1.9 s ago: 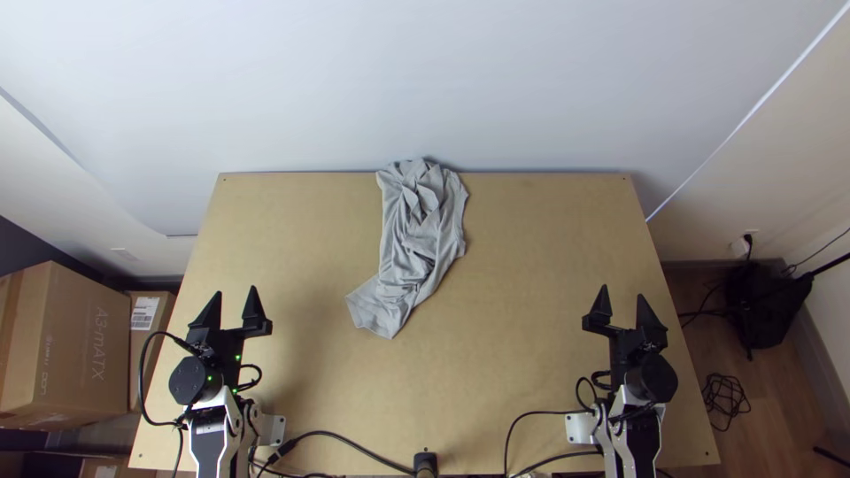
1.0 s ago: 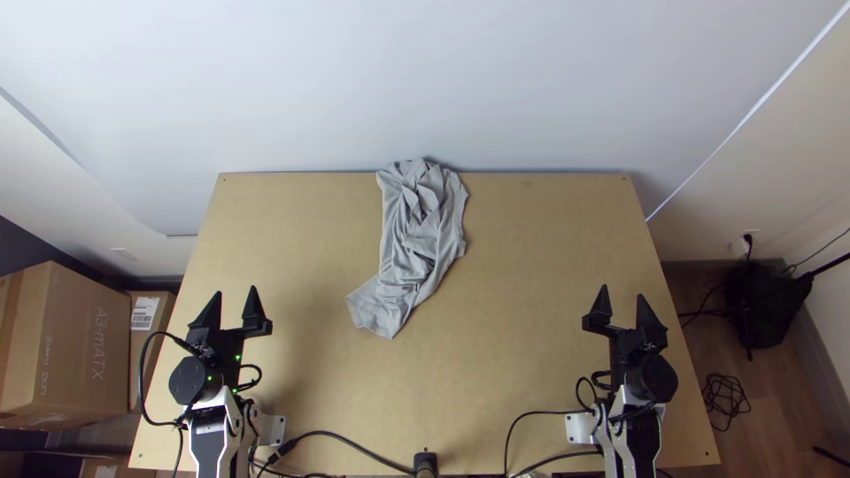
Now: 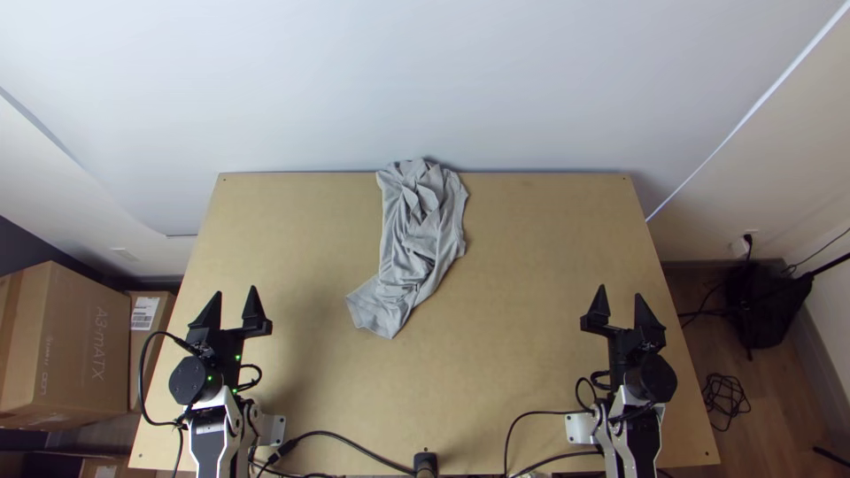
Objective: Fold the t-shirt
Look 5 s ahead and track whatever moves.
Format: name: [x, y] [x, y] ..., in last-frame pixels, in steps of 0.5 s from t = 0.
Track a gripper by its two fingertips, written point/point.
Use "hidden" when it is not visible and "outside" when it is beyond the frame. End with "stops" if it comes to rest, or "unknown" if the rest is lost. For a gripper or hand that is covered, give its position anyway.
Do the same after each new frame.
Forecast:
robot's left gripper: [224, 292]/[262, 287] [217, 296]/[256, 289] [191, 257]/[237, 252] [238, 209]/[281, 212] [321, 220]/[359, 221] [363, 237]/[396, 231] [384, 237]/[414, 230] [385, 241]/[415, 233] [395, 247]/[425, 241] [392, 241]/[422, 234] [336, 197]/[366, 184]
robot's right gripper: [599, 284]/[637, 293] [585, 285]/[624, 289] [588, 247]/[630, 249] [568, 202]/[608, 207] [551, 213]/[584, 225] [544, 228]/[571, 246] [547, 234]/[570, 259] [546, 238]/[568, 263] [546, 239]/[568, 264] [544, 240]/[566, 265] [499, 259]/[526, 278]

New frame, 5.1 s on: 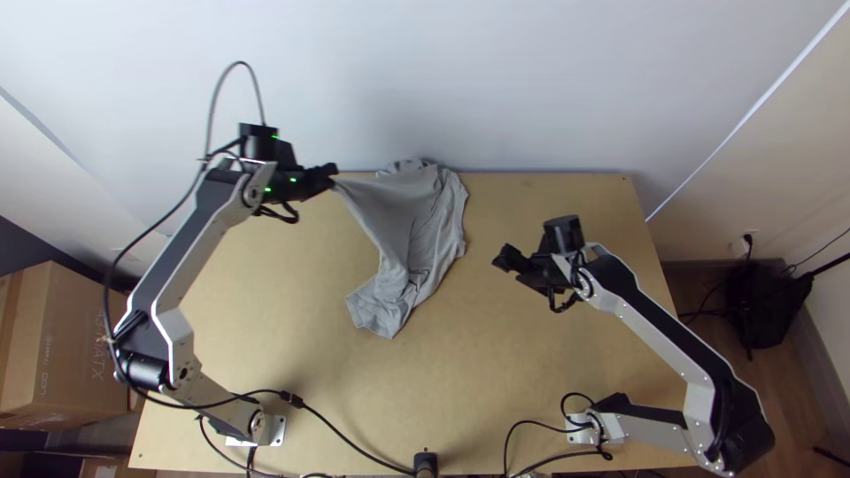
gray t-shirt: [408, 239] [384, 234] [368, 234] [355, 235] [349, 238] [347, 239] [348, 238] [369, 211] [379, 178] [414, 181] [438, 255]
robot's left gripper: [319, 192]/[349, 177] [236, 191]/[266, 173] [206, 208]/[206, 208] [163, 239]/[163, 239] [151, 249]/[151, 249] [139, 264]/[160, 239] [140, 264]/[161, 239] [164, 228]/[187, 206] [175, 146]/[175, 146] [87, 106]/[129, 85] outside
robot's right gripper: [488, 260]/[516, 278] [444, 280]/[475, 291] [421, 288]/[452, 296] [407, 284]/[437, 290] [397, 287]/[427, 293] [401, 285]/[431, 292] [405, 272]/[435, 279] [463, 207]/[494, 215] [552, 124]/[587, 133] [662, 81]/[701, 82] outside

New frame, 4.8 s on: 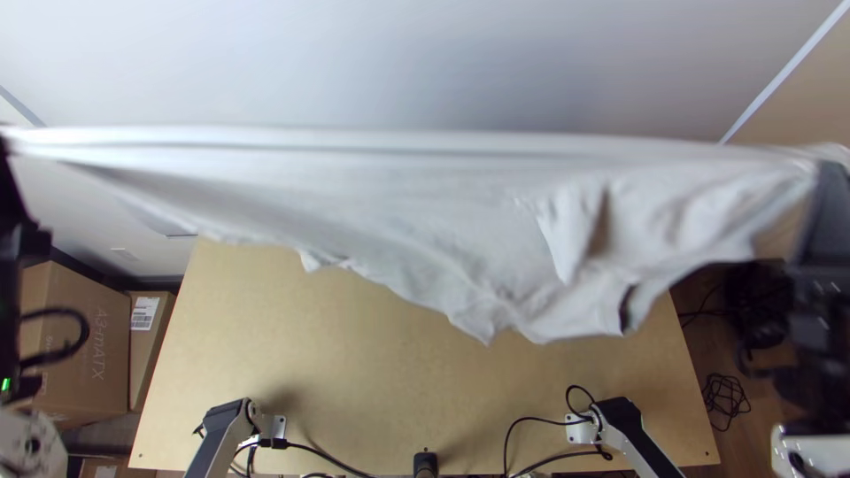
gray t-shirt: [449, 215] [422, 316] [418, 323] [415, 320] [416, 287] [417, 276] stops
robot's left gripper: outside [131, 192]/[131, 192] [224, 248]/[250, 235] [268, 215]/[268, 215] [286, 188]/[286, 188] [273, 180]/[299, 167] [244, 171]/[272, 154] [230, 240]/[263, 227] [226, 247]/[260, 235] [224, 251]/[258, 238] [223, 254]/[257, 241]
robot's right gripper: [832, 152]/outside [696, 197]/[726, 172] [527, 232]/[556, 234] [510, 196]/[537, 206] [504, 180]/[530, 190] [520, 170]/[546, 183] [573, 165]/[601, 187] [579, 252]/[607, 275] [543, 322]/[574, 339] [523, 347]/[555, 360] [509, 345]/[541, 353]

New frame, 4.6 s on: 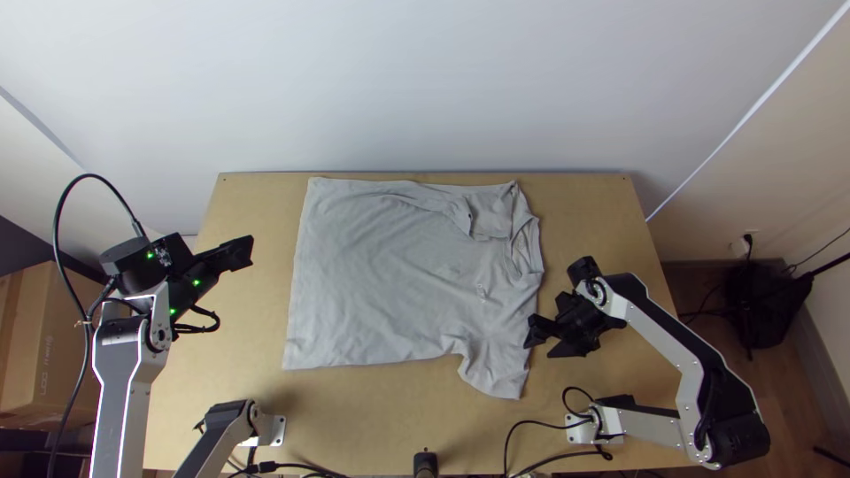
gray t-shirt: [417, 276] [417, 276] [417, 276] [417, 276] [417, 276] [419, 276] [419, 254] [414, 206] [412, 158] [428, 206] [418, 325]
robot's left gripper: [224, 251]/[258, 238] [224, 257]/[259, 246] [255, 313]/[289, 325] [265, 354]/[293, 375] [272, 359]/[299, 378] [281, 353]/[306, 374] [264, 295]/[298, 305] [237, 205]/[243, 205] [145, 109]/[145, 109] outside outside
robot's right gripper: [519, 346]/[551, 357] [510, 343]/[542, 349] [510, 340]/[542, 346] [510, 339]/[542, 344] [510, 338]/[542, 344] [512, 336]/[544, 342] [539, 291]/[570, 302] [565, 199]/[600, 207] [642, 83]/[687, 93] outside outside

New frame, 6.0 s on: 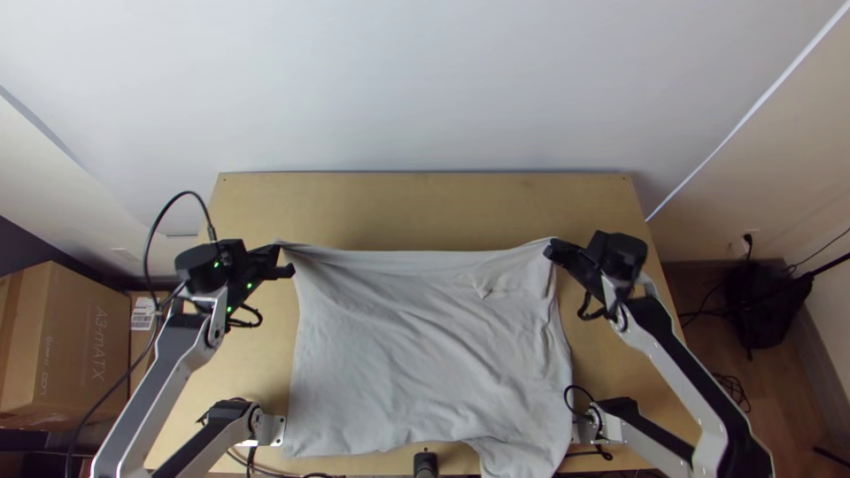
gray t-shirt: [429, 353] [427, 326] [425, 298] [424, 288] [424, 289] [424, 291] [424, 294] stops
robot's left gripper: [266, 245]/[296, 246] [277, 224]/[304, 220] [288, 201]/[312, 194] [301, 192]/[301, 192] [293, 193]/[293, 193] [290, 214]/[290, 214] [292, 236]/[292, 236] [279, 260]/[308, 248] [263, 257]/[294, 248] [249, 265]/[283, 257] [248, 270]/[282, 262]
robot's right gripper: [537, 232]/[566, 243] [519, 201]/[547, 212] [513, 178]/[539, 189] [514, 176]/[540, 188] [519, 182]/[547, 195] [521, 194]/[550, 207] [519, 219]/[548, 231] [519, 238]/[548, 250] [542, 252]/[575, 264] [542, 335]/[579, 344] [527, 365]/[563, 372]

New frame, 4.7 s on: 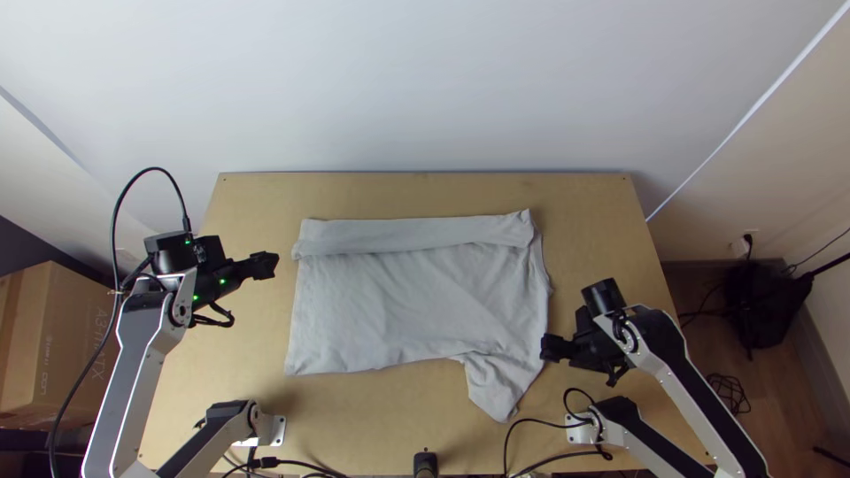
gray t-shirt: [424, 300] [424, 300] [424, 300] [424, 300] [424, 300] [424, 298] [424, 296] [423, 290] [423, 277] [421, 263] [421, 255]
robot's left gripper: [249, 266]/[283, 258] [246, 272]/[281, 265] [260, 315]/[294, 321] [258, 347]/[290, 359] [270, 366]/[298, 385] [275, 366]/[302, 385] [285, 354]/[309, 375] [271, 336]/[298, 353] [279, 303]/[283, 305] [269, 267]/[296, 277] [288, 241]/[288, 241]
robot's right gripper: [535, 356]/[571, 364] [522, 368]/[557, 375] [510, 383]/[545, 385] [503, 384]/[538, 383] [503, 384]/[538, 383] [503, 382]/[537, 381] [507, 375]/[541, 376] [547, 343]/[547, 343] [543, 315]/[543, 315] [533, 265]/[533, 265] [507, 233]/[534, 233]

